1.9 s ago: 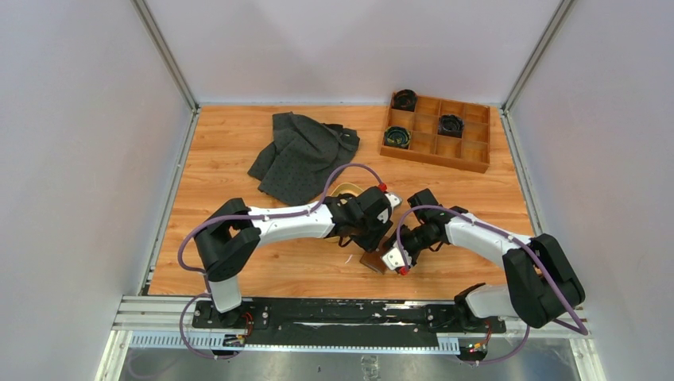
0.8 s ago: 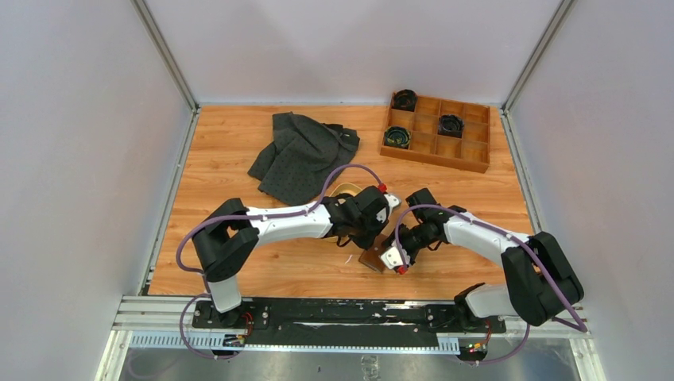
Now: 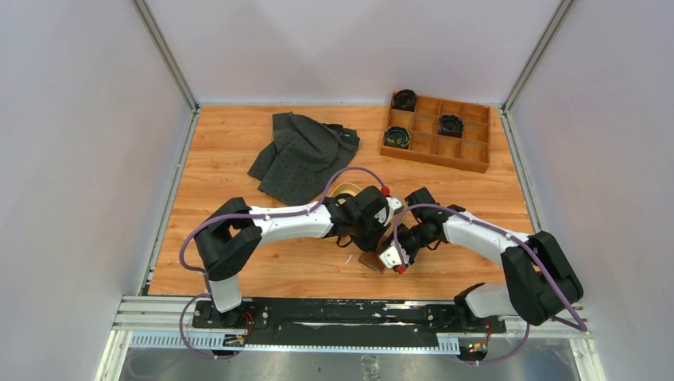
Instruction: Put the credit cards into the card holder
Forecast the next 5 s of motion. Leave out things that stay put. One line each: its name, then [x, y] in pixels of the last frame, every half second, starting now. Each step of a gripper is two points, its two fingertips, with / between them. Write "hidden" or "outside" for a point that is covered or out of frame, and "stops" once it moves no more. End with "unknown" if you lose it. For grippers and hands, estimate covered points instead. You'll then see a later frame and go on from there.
robot's left gripper: [376, 250]/[376, 250] [377, 251]/[377, 251] [379, 252]/[379, 252] [379, 250]/[380, 251] [372, 233]/[380, 240] [368, 232]/[378, 240] [365, 237]/[373, 244] [369, 241]/[369, 241] [370, 241]/[370, 241] [374, 245]/[374, 245] [377, 245]/[377, 245]

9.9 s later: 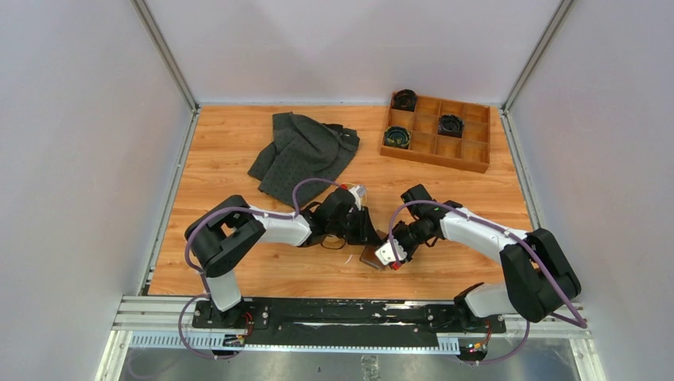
robot's left gripper: [378, 244]/[382, 243] [379, 243]/[381, 243] [379, 243]/[380, 243] [381, 244]/[381, 244] [382, 244]/[382, 244] [383, 245]/[383, 245] [383, 245]/[383, 245] [383, 245]/[383, 245] [381, 244]/[383, 243] [369, 247]/[374, 246] [362, 254]/[366, 254]
robot's right gripper: [391, 251]/[385, 244] [391, 251]/[385, 244] [391, 251]/[385, 244] [401, 258]/[389, 242] [410, 258]/[400, 242] [394, 249]/[390, 241] [388, 250]/[385, 244] stops

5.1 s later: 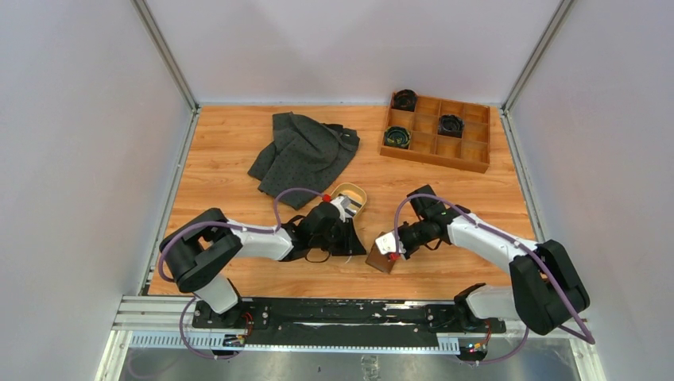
robot's left gripper: [361, 252]/[366, 251] [363, 255]/[369, 255] [362, 251]/[368, 252] [365, 245]/[372, 246] [378, 243]/[380, 243] [378, 244]/[379, 245] [378, 245]/[380, 246] [379, 246]/[381, 246] [378, 246]/[383, 247] [361, 255]/[370, 258] [369, 260]/[376, 262]

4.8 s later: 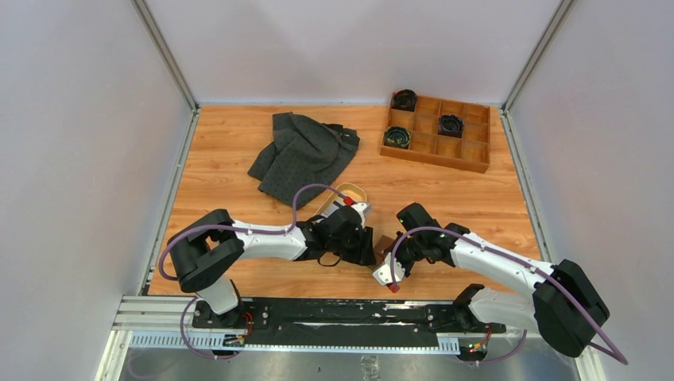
robot's left gripper: [365, 259]/[376, 262] [374, 260]/[374, 260] [375, 260]/[375, 260] [376, 259]/[376, 259] [376, 259]/[376, 259] [376, 259]/[376, 259] [376, 259]/[376, 259] [375, 259]/[375, 259] [375, 258]/[375, 258] [372, 255]/[372, 255] [370, 248]/[370, 248]

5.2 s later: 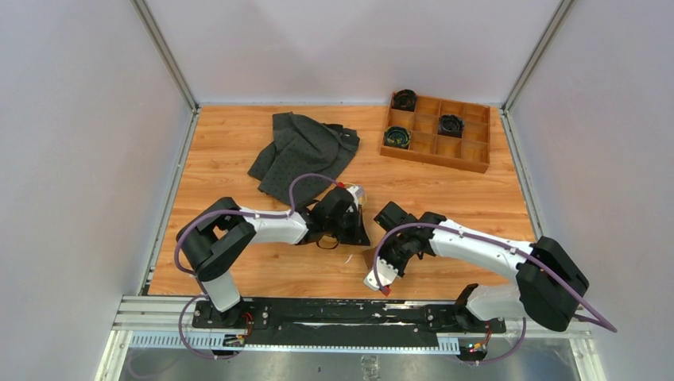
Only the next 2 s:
robot's left gripper: [369, 242]/[369, 242] [369, 235]/[369, 235] [360, 214]/[366, 216] [270, 181]/[299, 195] [250, 192]/[280, 205]
robot's right gripper: [386, 259]/[386, 259] [395, 267]/[382, 257] [414, 252]/[406, 230] [448, 186]/[475, 167] [450, 179]/[484, 163]

